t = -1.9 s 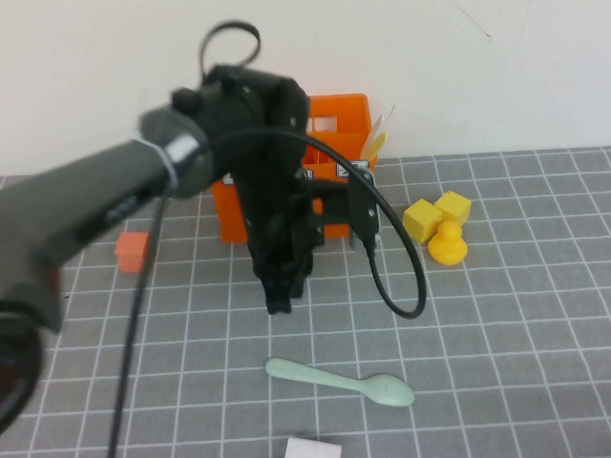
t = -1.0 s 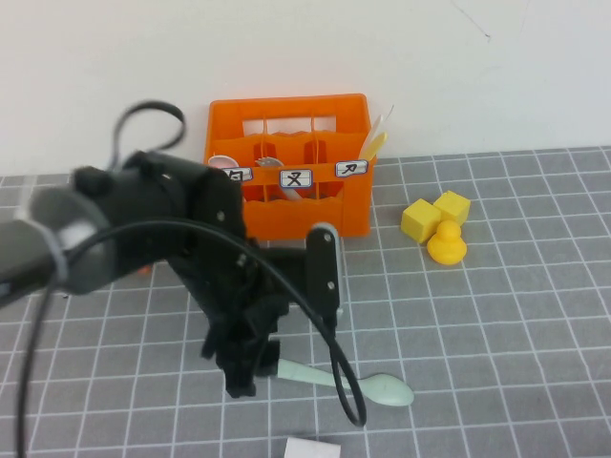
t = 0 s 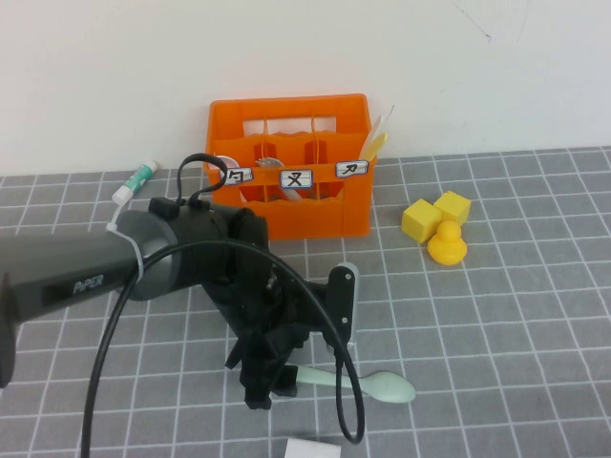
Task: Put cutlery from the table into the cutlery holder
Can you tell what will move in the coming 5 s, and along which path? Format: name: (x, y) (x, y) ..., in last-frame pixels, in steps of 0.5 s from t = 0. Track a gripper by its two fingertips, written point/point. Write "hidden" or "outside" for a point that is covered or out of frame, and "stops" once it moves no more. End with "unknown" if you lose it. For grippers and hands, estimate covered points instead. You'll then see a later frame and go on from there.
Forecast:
pale green plastic spoon: (343, 381) (345, 398) (354, 390) (315, 295) (276, 199) (246, 122) (252, 122) (253, 130) (228, 123) (142, 142) hidden
robot's left gripper: (299, 355)/(294, 396) (306, 386)/(302, 405) (309, 381)/(307, 398) (294, 309)/(298, 324) (250, 185)/(258, 198) (213, 161)/(224, 176) (222, 168)/(232, 182) (238, 194)/(248, 206) (211, 164)/(224, 179) (136, 216)/(154, 231) (39, 252)/(63, 262)

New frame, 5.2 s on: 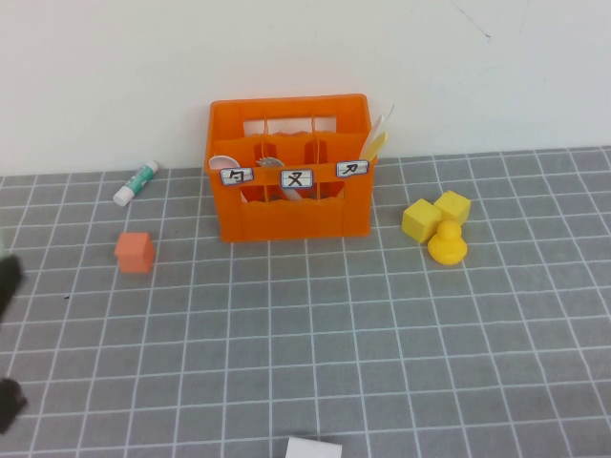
pale green plastic spoon: hidden hidden hidden (167, 36) (183, 68) (210, 120) (237, 173) stops
robot's left gripper: outside/(22, 258) outside outside/(22, 137) (166, 111)/(183, 116) (219, 95)/(233, 100) (244, 132)/(262, 138) (241, 98)/(265, 108) (147, 138)/(147, 138) (109, 213)/(109, 213) (24, 280)/(24, 280) outside

